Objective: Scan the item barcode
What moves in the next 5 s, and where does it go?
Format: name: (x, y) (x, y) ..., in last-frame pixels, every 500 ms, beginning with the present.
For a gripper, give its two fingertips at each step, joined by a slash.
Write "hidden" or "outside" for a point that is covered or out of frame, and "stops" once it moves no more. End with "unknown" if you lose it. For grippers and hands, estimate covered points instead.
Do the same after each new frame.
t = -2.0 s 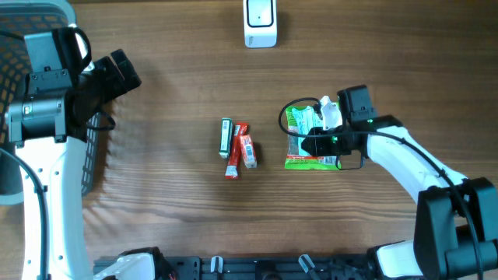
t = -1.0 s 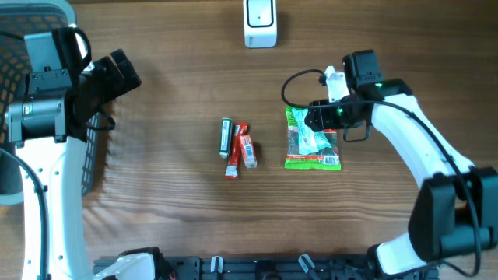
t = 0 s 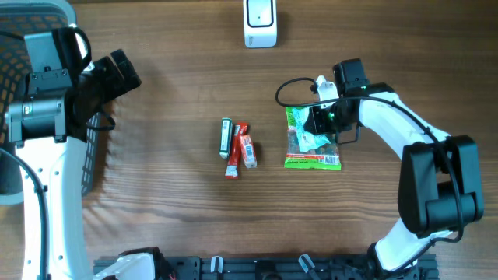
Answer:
light teal packet: (311, 129) (309, 128) (312, 127) (314, 128) (316, 136) (315, 141) (311, 140) (311, 140) (315, 139) (316, 103) (316, 53)
robot's right gripper: (307, 128)/(313, 127) (306, 126)/(309, 126) (307, 111)/(309, 111) (312, 135)/(314, 135) (312, 144)/(319, 145) (312, 136)/(324, 137) (317, 135)/(318, 135) (312, 128)/(312, 128) (316, 137)/(317, 137) (324, 109)/(325, 109) (284, 9)/(285, 9)

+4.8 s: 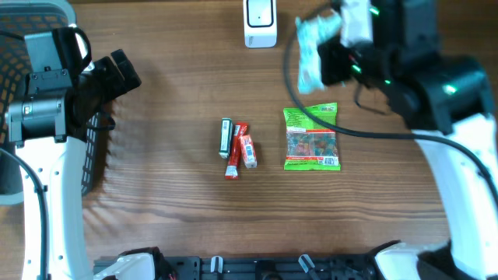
light teal packet: (316, 53) hidden hidden (262, 7) (262, 4) (261, 5) hidden (400, 77) (409, 142) (412, 159) (412, 159)
robot's right gripper: (314, 44)/(315, 44) outside outside (255, 2)/(255, 2) outside (251, 5)/(251, 5) outside (392, 53)/(393, 53) (391, 117)/(424, 128) (364, 109)/(377, 112) (293, 108)/(317, 96)

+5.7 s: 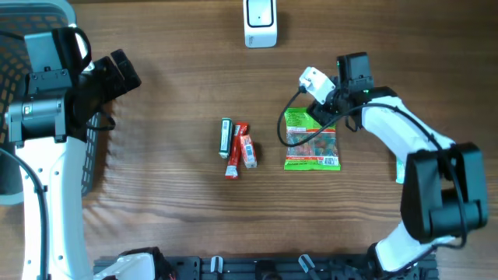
green snack bag with clear window: (312, 138) (311, 140) (309, 145) (309, 149) (308, 153) (312, 152) (318, 151) (316, 153) stops
robot's right gripper: (309, 111)/(322, 93) (316, 115)/(325, 104) (335, 129)/(336, 129) (329, 157)/(350, 161) (313, 149)/(339, 148) (319, 151)/(320, 151) (330, 142)/(352, 141) (321, 157)/(348, 157) (314, 156)/(346, 157) (317, 155)/(344, 159) (310, 159)/(344, 159)

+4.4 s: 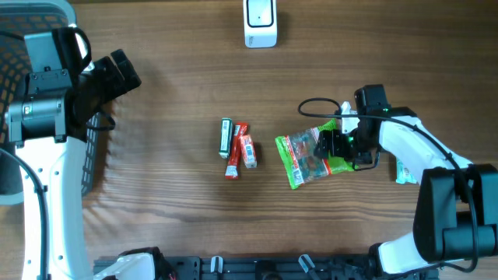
green snack bag with clear window: (314, 153) (313, 155) (313, 157) (313, 160) (313, 160) (313, 148) (314, 139) (314, 140) (310, 138) (314, 139) (315, 133)
robot's right gripper: (316, 153)/(343, 157) (311, 158)/(344, 160) (308, 154)/(342, 154) (312, 162)/(333, 162) (323, 148)/(324, 148) (313, 139)/(314, 139) (317, 138)/(332, 139) (317, 152)/(341, 153) (310, 148)/(336, 151) (317, 145)/(319, 145) (333, 126)/(334, 126)

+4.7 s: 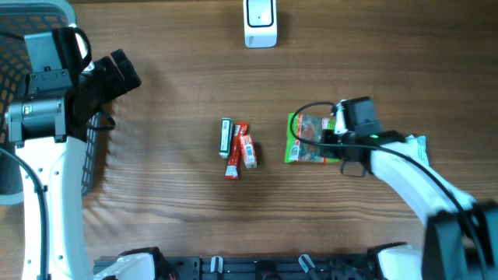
green snack bag with clear window: (316, 139) (314, 129) (312, 118) hidden hidden hidden hidden (262, 2) (261, 2) (347, 58) (362, 89)
robot's right gripper: (327, 141)/(327, 141) (327, 128)/(327, 128) (317, 121)/(318, 121) (314, 88)/(315, 88) (280, 35)/(280, 34) outside outside outside outside (330, 32)/(331, 31) (376, 104)/(377, 104)

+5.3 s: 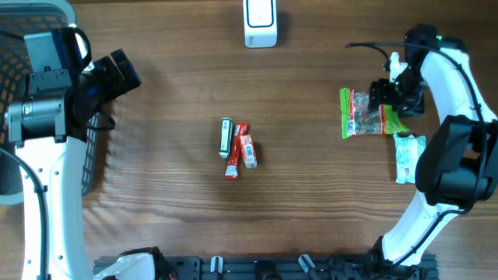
small red and white pack: (248, 151) (248, 151) (248, 151) (248, 151) (248, 151) (248, 151) (248, 151) (250, 151) (264, 141) (279, 131) (290, 124)
robot's right gripper: (370, 110)/(398, 114) (355, 80)/(356, 80) (349, 99)/(350, 100) (352, 112)/(357, 113) (249, 118)/(283, 113) (236, 142)/(256, 137) (236, 148)/(255, 142) (246, 148)/(254, 146) (296, 121)/(303, 120) (291, 121)/(306, 118) (282, 120)/(296, 118)

